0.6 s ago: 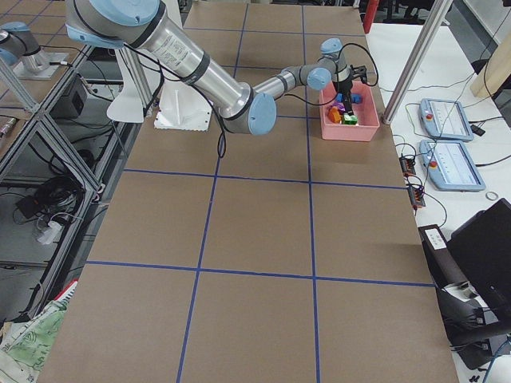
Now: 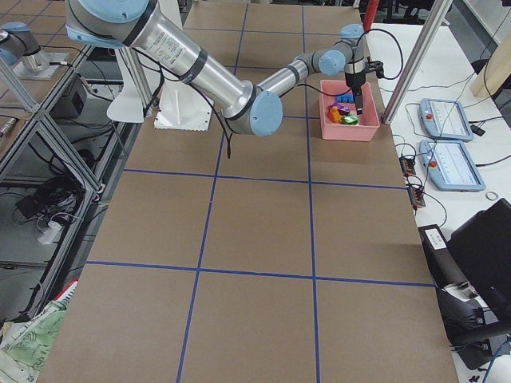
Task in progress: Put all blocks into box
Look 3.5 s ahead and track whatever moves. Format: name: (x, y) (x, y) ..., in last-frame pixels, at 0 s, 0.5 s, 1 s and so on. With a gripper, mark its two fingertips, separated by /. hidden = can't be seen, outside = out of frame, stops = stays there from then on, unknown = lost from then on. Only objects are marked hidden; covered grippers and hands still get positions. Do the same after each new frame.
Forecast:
robot's right gripper: (357, 104)/(359, 115) (366, 112)/(371, 126) (360, 169)/(369, 189) (319, 226)/(327, 252) (279, 242)/(282, 270) (275, 237)/(278, 264) (271, 236)/(274, 262) (272, 233)/(275, 259)

